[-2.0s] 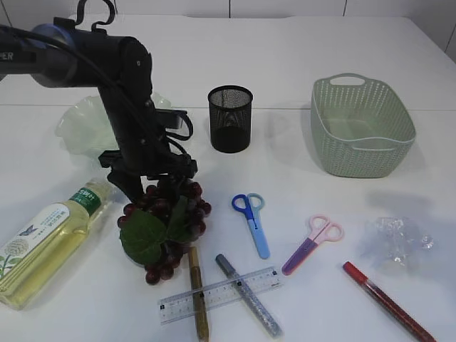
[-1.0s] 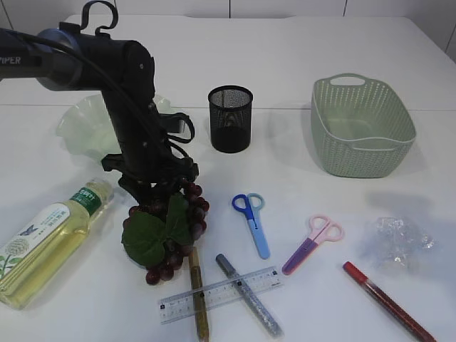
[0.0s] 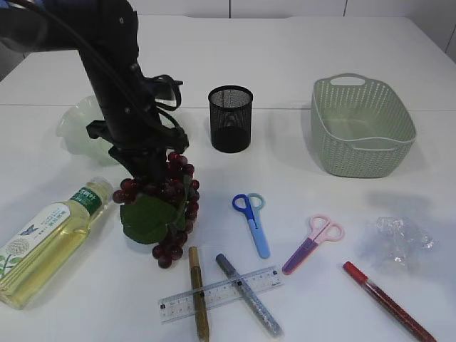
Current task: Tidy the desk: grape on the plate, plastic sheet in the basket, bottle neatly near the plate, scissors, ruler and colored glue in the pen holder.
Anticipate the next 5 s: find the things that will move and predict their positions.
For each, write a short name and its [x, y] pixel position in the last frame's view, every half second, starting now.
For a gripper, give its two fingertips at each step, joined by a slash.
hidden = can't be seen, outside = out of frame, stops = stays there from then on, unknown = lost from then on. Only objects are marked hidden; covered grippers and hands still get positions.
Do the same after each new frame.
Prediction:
bunch of dark red grapes with leaves: [158, 205] [155, 164] [144, 122] [123, 78] [81, 57] [85, 63] [105, 103] [116, 120] [117, 126] [119, 126] [121, 127]
robot's left gripper: [150, 184]/[160, 186] [153, 145]/[163, 146] [141, 110]/[152, 110] [123, 52]/[134, 53] [63, 24]/[75, 23] [64, 26]/[75, 25] [96, 82]/[105, 82] [109, 105]/[119, 104] [114, 112]/[125, 111] [106, 110]/[132, 108] [92, 95]/[121, 94]

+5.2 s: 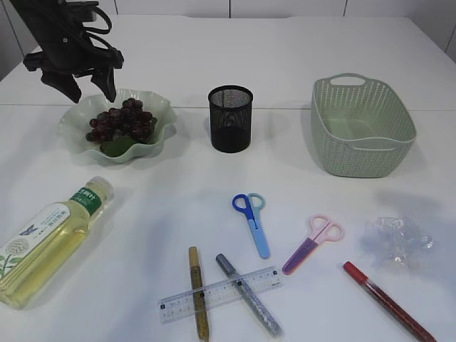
crumpled clear plastic sheet: [401, 241] [401, 241] [401, 241] [401, 241] [402, 242] [400, 242] [398, 242] [398, 231] [401, 201] [413, 112] [385, 76]
robot's left gripper: [86, 97]/[116, 96] [79, 68]/[109, 66] [76, 9]/[109, 6] [79, 6]/[112, 3] [79, 5]/[112, 2] [79, 5]/[111, 2] [78, 5]/[111, 3] [77, 5]/[109, 3] [76, 5]/[109, 3] [77, 6]/[110, 3] [85, 7]/[117, 2]
robot's right gripper: outside outside [426, 214]/outside [396, 209]/[435, 217] [391, 230]/[428, 232] [383, 233]/[420, 235] [389, 234]/[415, 235] [399, 220]/[404, 220] [400, 202]/[404, 202] [418, 106]/[422, 106] [393, 55]/[396, 55]

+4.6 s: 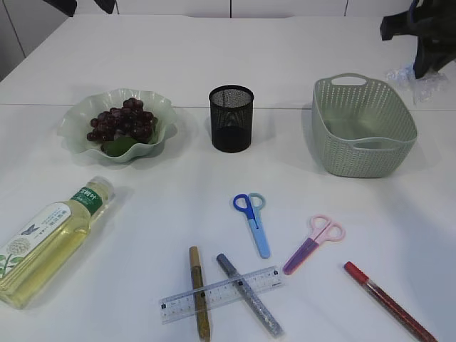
crumpled clear plastic sheet: [418, 81] [373, 74] [373, 87] hidden hidden hidden hidden hidden hidden hidden hidden
robot's left gripper: [79, 6]/[111, 3] [86, 7]/[117, 2] [87, 7]/[118, 2] [88, 7]/[119, 2] [59, 25]/[94, 22] [10, 125]/[55, 128] [29, 175]/[68, 184] [35, 200]/[70, 212] [43, 220]/[77, 231] [46, 230]/[80, 242] [51, 230]/[76, 239]
robot's right gripper: [421, 75]/[425, 75] [377, 63]/[380, 63] [375, 80]/[380, 81] [350, 85]/[384, 90] [368, 45]/[405, 50] [411, 57]/outside [442, 68]/outside [437, 67]/outside stops

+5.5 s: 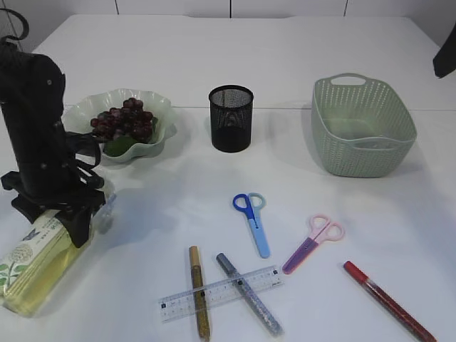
bottle of yellow tea: [52, 250] [27, 190] [21, 147] [29, 124] [48, 131] [72, 141] [88, 147] [93, 148] stops
robot's left gripper: [52, 233]/[78, 241] [18, 194]/[51, 196] outside/[30, 115] [12, 107]/[44, 107] [40, 121]/[70, 122] [67, 128]/[95, 128] [87, 139]/[113, 141] [89, 139]/[116, 141] [86, 135]/[119, 139] [76, 105]/[111, 108] [53, 55]/[91, 58]

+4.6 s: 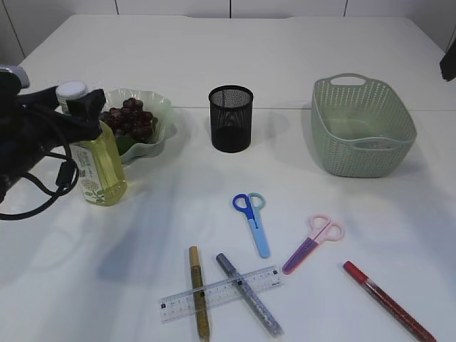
robot's left gripper: [74, 96]/[108, 99] [52, 55]/[89, 58] [17, 30]/[58, 33] outside outside outside outside outside outside outside outside
robot's right gripper: [446, 71]/outside [446, 71]/outside [446, 71]/outside [418, 59]/outside [417, 68]/outside [299, 154]/[338, 158] [270, 164]/[304, 164] [246, 197]/[278, 193] [247, 215]/[279, 211] [242, 229]/[273, 223] [242, 229]/[273, 223]

